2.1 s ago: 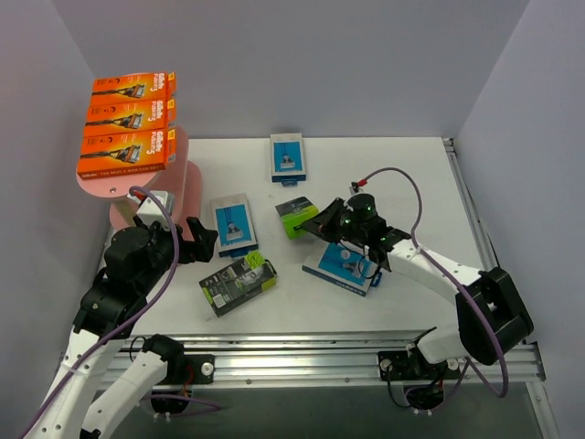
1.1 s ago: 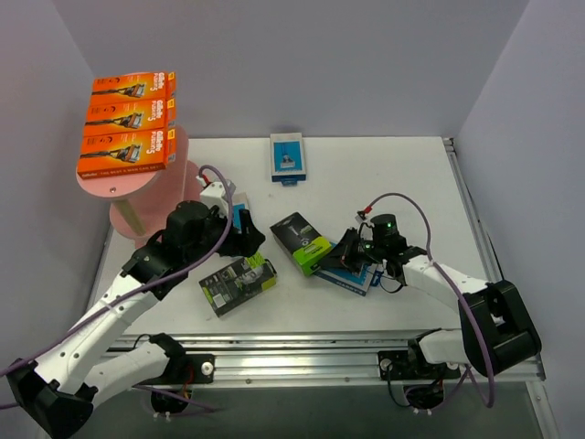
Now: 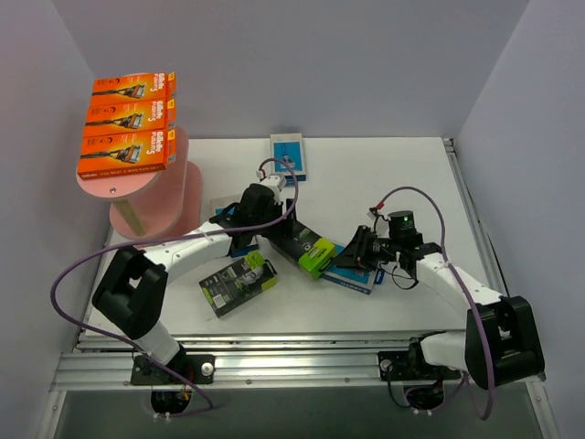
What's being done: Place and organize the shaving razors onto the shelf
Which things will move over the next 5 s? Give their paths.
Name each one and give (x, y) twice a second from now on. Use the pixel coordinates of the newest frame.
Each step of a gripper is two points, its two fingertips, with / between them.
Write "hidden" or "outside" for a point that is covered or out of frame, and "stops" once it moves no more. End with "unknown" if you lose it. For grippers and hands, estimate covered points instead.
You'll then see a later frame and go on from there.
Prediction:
robot's left gripper: (277, 226)/(300, 228) (284, 229)/(302, 230) (285, 229)/(302, 230) (285, 229)/(302, 230) (285, 229)/(302, 230) (285, 229)/(302, 230) (285, 229)/(302, 230) (285, 229)/(302, 230) (286, 228)/(302, 229) (279, 228)/(301, 229) (268, 201)/(292, 205)
robot's right gripper: (333, 262)/(336, 264) (333, 254)/(344, 265) (327, 254)/(340, 267) (325, 256)/(337, 272) (322, 251)/(333, 266) (315, 253)/(327, 267) (314, 255)/(323, 265) (314, 254)/(322, 264) (314, 255)/(321, 263) (316, 255)/(322, 263) (319, 254)/(325, 261)

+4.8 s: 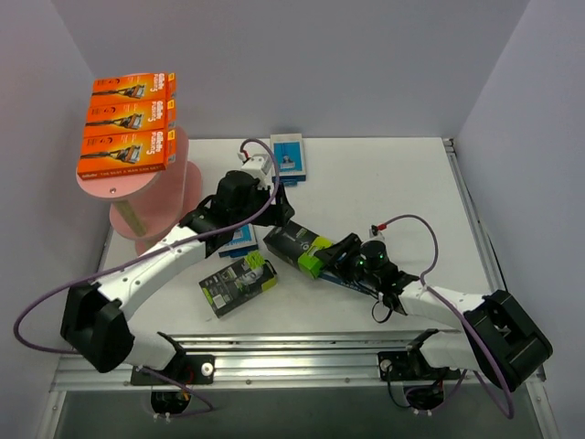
black and green razor box: (298, 248) (299, 238) (287, 210) (265, 180) (235, 170) (204, 175) (174, 181) (157, 183) stops
robot's left gripper: (270, 208)/(294, 211) (256, 207)/(278, 219) (209, 217)/(234, 233) (117, 215)/(153, 214) (79, 230)/(117, 221) (84, 231)/(123, 222) (86, 234)/(124, 225) (89, 236)/(127, 228) (93, 235)/(131, 228) (97, 234)/(135, 228) (98, 233)/(136, 228)
robot's right gripper: (317, 254)/(323, 262) (324, 242)/(330, 250) (316, 216)/(322, 223) (293, 179)/(299, 186) (243, 165)/(249, 171) (204, 176)/(210, 182) (187, 175)/(193, 181) (180, 177)/(186, 182) (178, 172)/(184, 178) (175, 164)/(186, 176) (180, 167)/(192, 180)

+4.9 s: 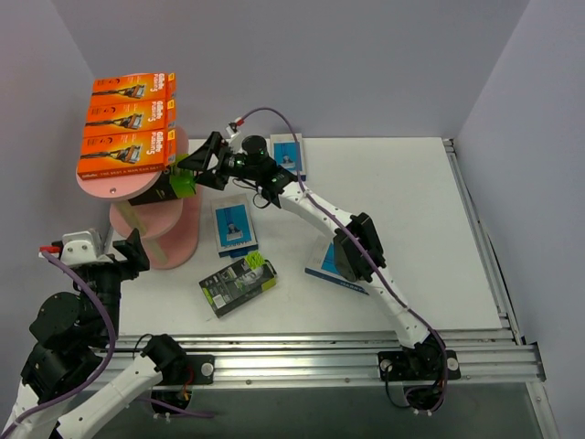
robot's left gripper: (98, 234)/(136, 228) (99, 233)/(137, 227) (94, 234)/(133, 227) (91, 236)/(129, 230) (91, 237)/(129, 231) (91, 239)/(129, 233) (92, 241)/(129, 235) (118, 246)/(146, 242) (161, 248)/(184, 247) (183, 247)/(209, 247) (194, 246)/(220, 249)
robot's right gripper: (178, 164)/(190, 177) (186, 171)/(199, 184) (194, 169)/(204, 178) (193, 175)/(201, 180) (184, 171)/(190, 175) (180, 171)/(186, 176) (189, 171)/(194, 176) (225, 171)/(230, 175) (270, 170)/(272, 175) (300, 169)/(301, 175) (324, 167)/(324, 175)

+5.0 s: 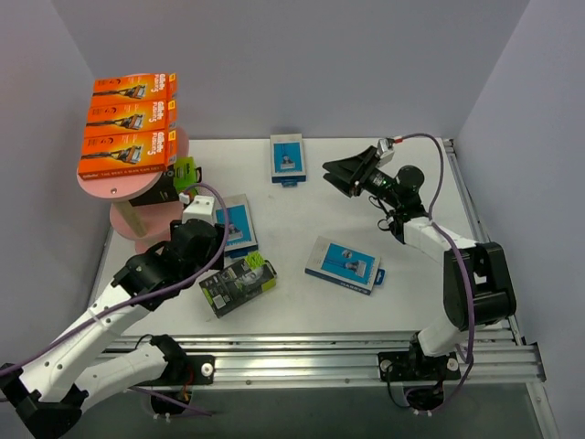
black and green razor box: (160, 181) (160, 181) (160, 181) (160, 181) (160, 181) (160, 181) (159, 180) (159, 175) (160, 169) (162, 162) (162, 158)
robot's left gripper: (193, 246)/(219, 249) (202, 237)/(226, 247) (198, 223)/(218, 237) (174, 211)/(192, 226) (168, 206)/(185, 222) (164, 206)/(180, 223) (162, 202)/(177, 219) (161, 196)/(174, 214) (164, 190)/(175, 208) (165, 183)/(176, 201) (165, 178)/(176, 195)
robot's right gripper: (324, 166)/(324, 174) (324, 176)/(324, 186) (333, 179)/(332, 189) (335, 181)/(334, 191) (337, 187)/(335, 201) (342, 186)/(339, 201) (345, 186)/(341, 202) (344, 189)/(341, 205) (349, 189)/(346, 205) stops

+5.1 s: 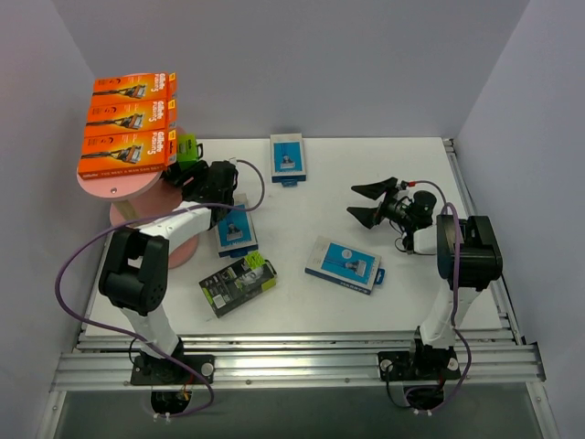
robot's left gripper: (165, 178)/(176, 195) (168, 176)/(180, 195) (183, 182)/(197, 200) (222, 191)/(239, 212) (208, 191)/(236, 210) (152, 208)/(186, 217) (96, 223)/(135, 217) (66, 247)/(108, 231) (62, 256)/(104, 237) (63, 255)/(106, 237) (66, 254)/(109, 236)
robot's right gripper: (353, 190)/(349, 207) (353, 189)/(349, 206) (353, 189)/(349, 206) (350, 184)/(350, 198) (295, 171)/(301, 176) (236, 169)/(239, 171) (210, 164)/(214, 165) (204, 163)/(209, 166) (198, 164)/(203, 167) (197, 164)/(202, 166) (193, 166)/(198, 169)

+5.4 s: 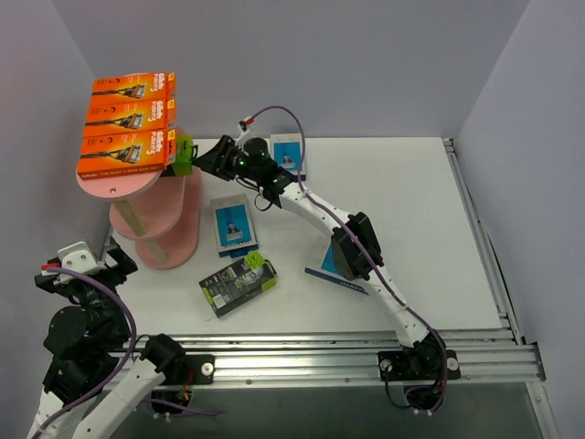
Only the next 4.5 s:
robot's left gripper: (67, 254)/(111, 237) (69, 253)/(113, 236) (71, 253)/(115, 236) (70, 252)/(115, 237) (92, 244)/(134, 239) (135, 231)/(174, 237) (141, 235)/(179, 243) (138, 240)/(176, 247) stops
robot's right gripper: (191, 163)/(197, 166) (190, 163)/(197, 167) (190, 164)/(199, 169) (212, 167)/(222, 173) (253, 205)/(269, 209) (269, 256)/(288, 258) (257, 269)/(274, 271) (256, 271)/(266, 272) (255, 268)/(259, 268) (260, 264)/(264, 265)

